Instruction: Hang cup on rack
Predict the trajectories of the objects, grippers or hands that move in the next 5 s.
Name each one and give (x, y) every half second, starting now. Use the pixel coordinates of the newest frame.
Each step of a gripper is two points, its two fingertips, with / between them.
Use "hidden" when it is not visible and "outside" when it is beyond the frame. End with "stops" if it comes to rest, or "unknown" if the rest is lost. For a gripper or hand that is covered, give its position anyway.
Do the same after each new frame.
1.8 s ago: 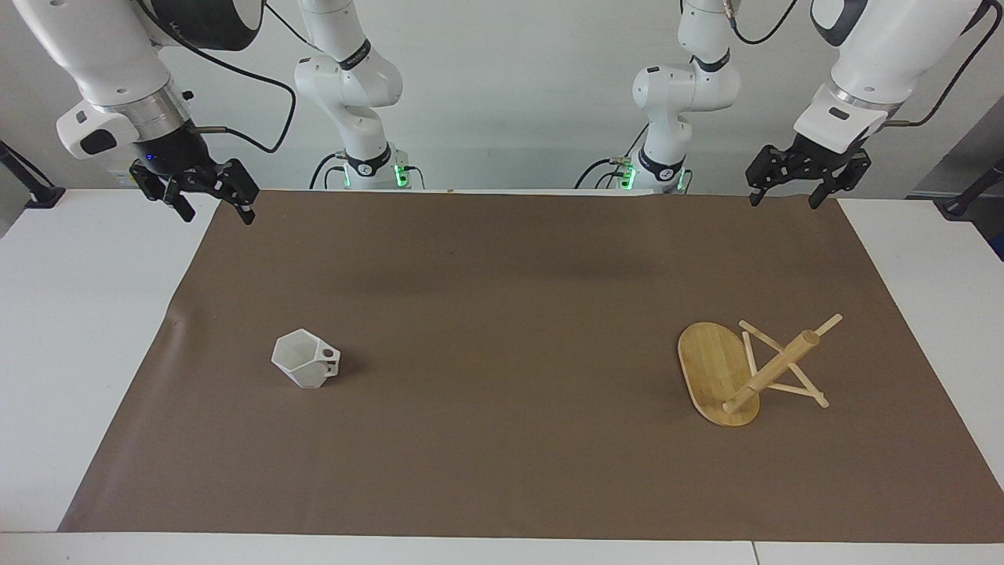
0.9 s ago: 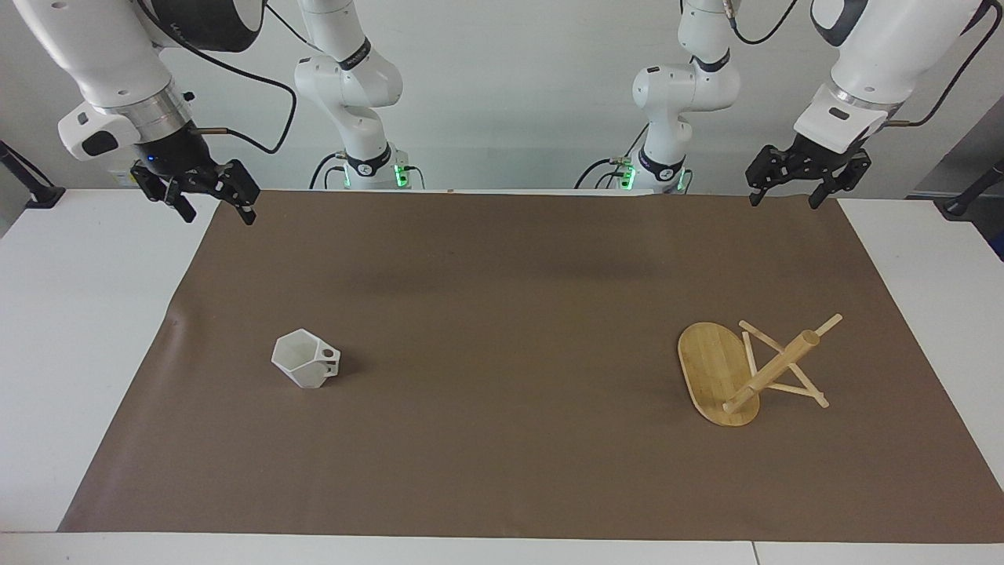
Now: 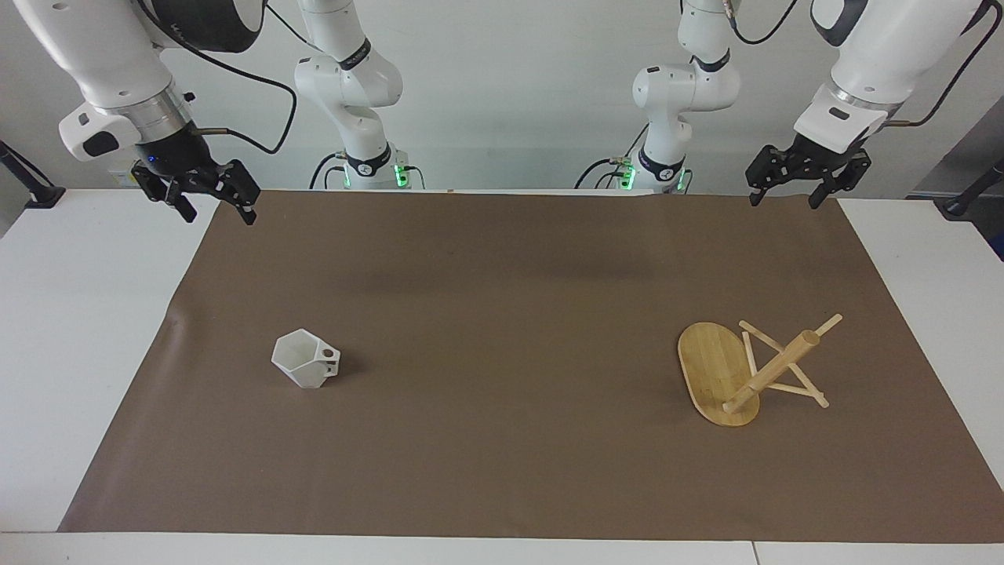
robot's right gripper: (194, 218)/(249, 220) (194, 218)/(249, 220) (194, 218)/(249, 220) (192, 220)/(248, 223) (192, 236)/(248, 238) (198, 251)/(252, 254) (206, 277)/(257, 280) (228, 314)/(277, 318) (252, 340)/(299, 341) (257, 347)/(303, 349) (258, 351)/(303, 354)

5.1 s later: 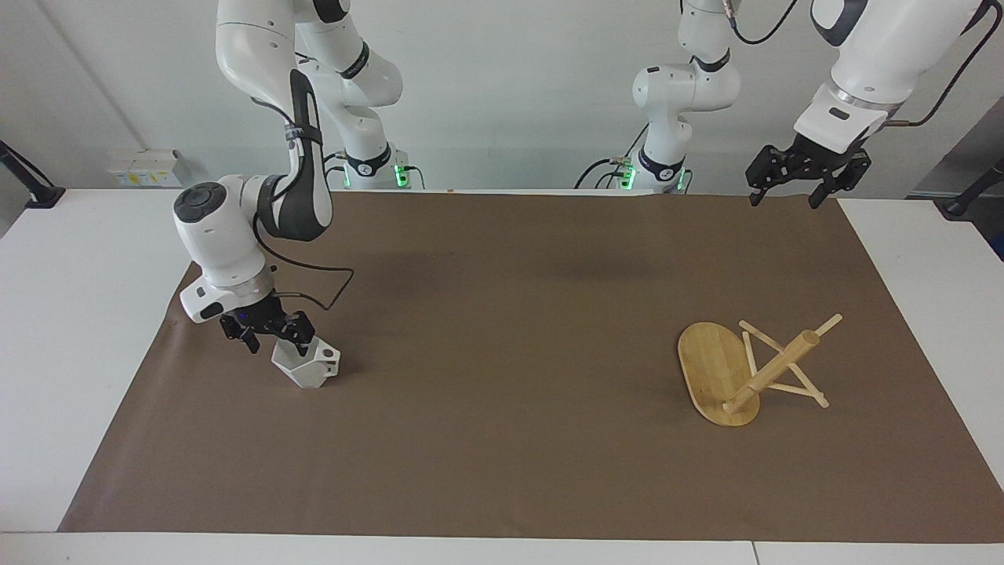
white hexagonal cup: (306, 358) (306, 358) (306, 358) (304, 359) (303, 359) (303, 359) (300, 358) (295, 351) (288, 335) (281, 315) (278, 273)
robot's left gripper: (757, 201)/(812, 203) (757, 201)/(812, 203) (757, 201)/(812, 203) (756, 201)/(811, 203) (760, 211)/(817, 213) (756, 212)/(810, 208) (745, 209)/(791, 196) (717, 205)/(743, 180) (690, 198)/(698, 164) (682, 191)/(680, 153) (666, 191)/(661, 152)
robot's right gripper: (258, 351)/(303, 353) (264, 353)/(298, 355) (272, 356)/(290, 357) (277, 357)/(286, 357) (279, 357)/(283, 357) (280, 357)/(282, 357) (277, 357)/(280, 357) (272, 350)/(275, 350) (264, 337)/(266, 337) (255, 314)/(257, 314) (250, 271)/(253, 271)

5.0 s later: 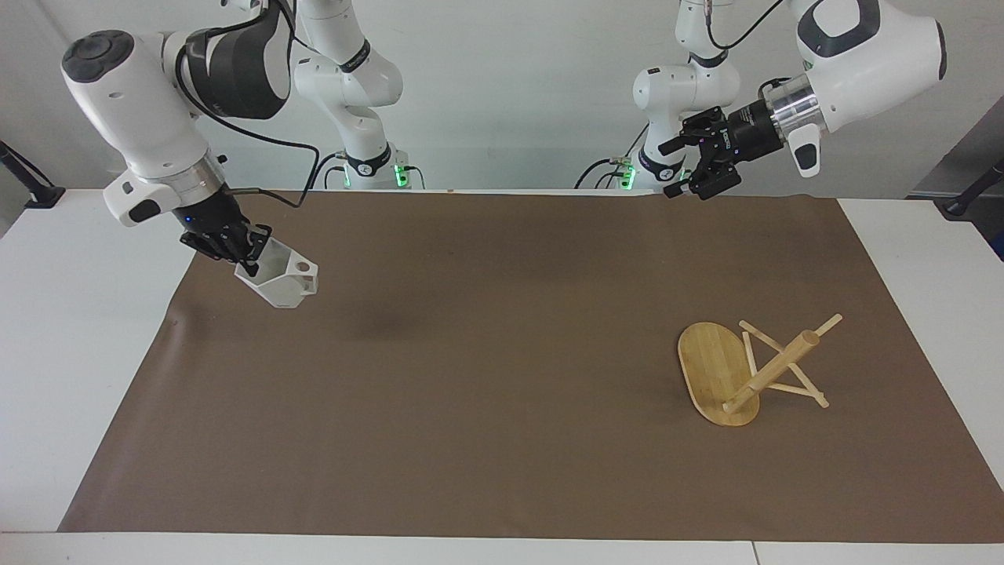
white hexagonal cup: (278, 273) (274, 257) (310, 251) (376, 235) (424, 224) (457, 215) (501, 197) (533, 186) (561, 182) (579, 180) (582, 180)
robot's left gripper: (667, 191)/(661, 152) (663, 198)/(654, 158) (662, 203)/(650, 162) (658, 209)/(643, 166) (635, 229)/(617, 183) (614, 244)/(597, 197) (596, 240)/(582, 195) (586, 241)/(571, 195) (568, 232)/(556, 188) (586, 231)/(573, 185) (598, 227)/(584, 181)
robot's right gripper: (250, 272)/(253, 272) (246, 256)/(248, 256) (269, 251)/(272, 251) (348, 241)/(351, 240) (400, 227)/(403, 226) (426, 220)/(428, 219) (480, 202)/(482, 201) (507, 190)/(509, 189) (546, 186)/(548, 186) (552, 187)/(554, 186) (555, 186)/(557, 185)

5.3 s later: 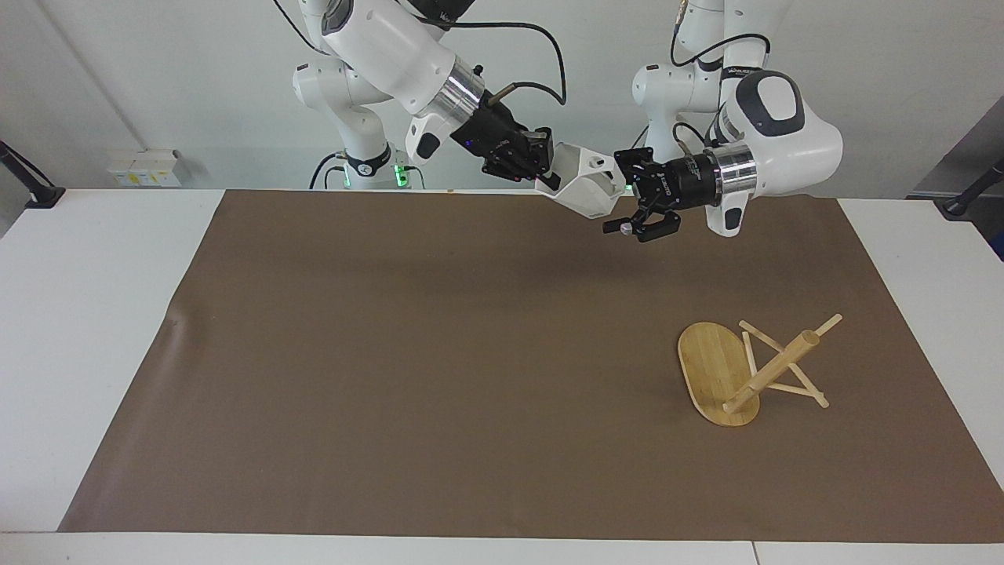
white hexagonal cup: (582, 180) (580, 182) (584, 185) (589, 192) (603, 211) (634, 247) (662, 287) (685, 307) (701, 319) (705, 328) (710, 333)
robot's left gripper: (605, 226)/(590, 180) (598, 218)/(588, 184) (598, 218)/(588, 183) (611, 221)/(600, 186) (622, 234)/(610, 199) (662, 268)/(642, 234) (690, 293)/(662, 265) (707, 303)/(674, 280) (721, 314)/(687, 295) (727, 320)/(692, 301) (730, 326)/(693, 308)
robot's right gripper: (555, 186)/(557, 185) (552, 189)/(554, 188) (553, 189)/(555, 188) (538, 190)/(568, 179) (527, 189)/(571, 172) (514, 201)/(559, 182) (463, 230)/(513, 211) (372, 257)/(425, 244) (321, 265)/(378, 257) (275, 267)/(334, 263) (271, 259)/(329, 255)

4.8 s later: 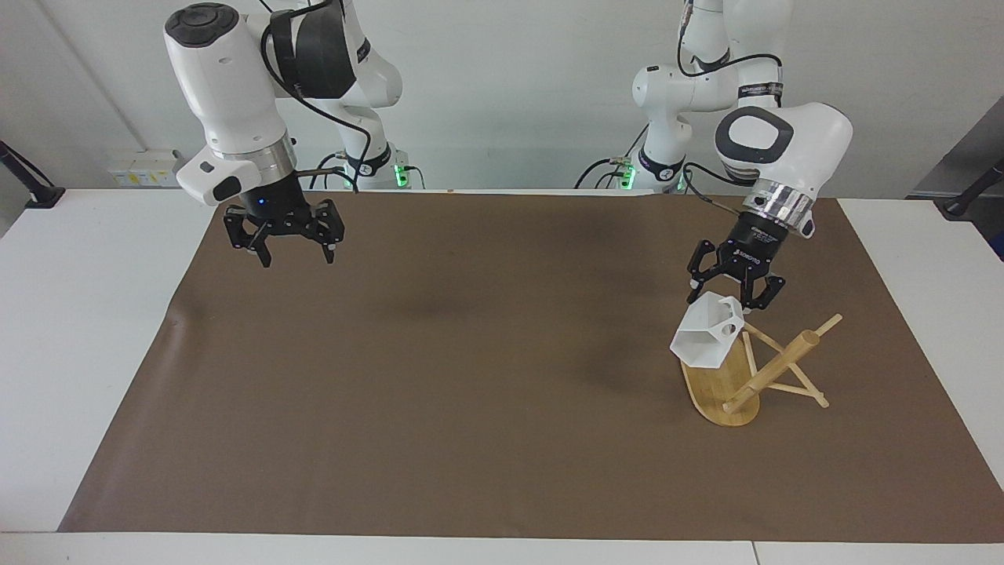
white hexagonal cup: (708, 331) (714, 336) (718, 341) (725, 344) (736, 349) (746, 360) stops
robot's left gripper: (730, 323)/(693, 304) (733, 330)/(696, 311) (739, 333)/(701, 315) (742, 334)/(704, 317) (750, 337)/(713, 323) (765, 336)/(716, 319) (801, 335)/(750, 320) (807, 324)/(752, 304) (823, 305)/(768, 280) (821, 299)/(785, 267) (817, 292)/(798, 262)
robot's right gripper: (270, 263)/(329, 260) (272, 255)/(329, 253) (260, 242)/(314, 247) (235, 224)/(289, 233) (219, 223)/(272, 232) (201, 223)/(255, 230) stops

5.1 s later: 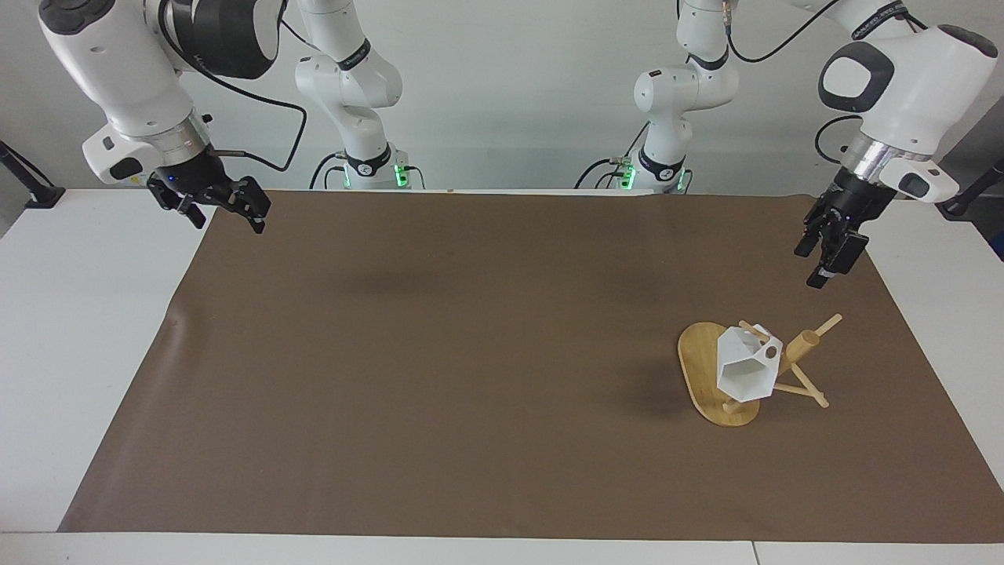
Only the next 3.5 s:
robot's left gripper: (815, 284)/(802, 255) (806, 261)/(821, 240) (818, 222)/(860, 210) (795, 188)/(850, 183) (784, 192)/(839, 189) (781, 197)/(836, 194) (774, 198)/(831, 197) (767, 194)/(824, 194)

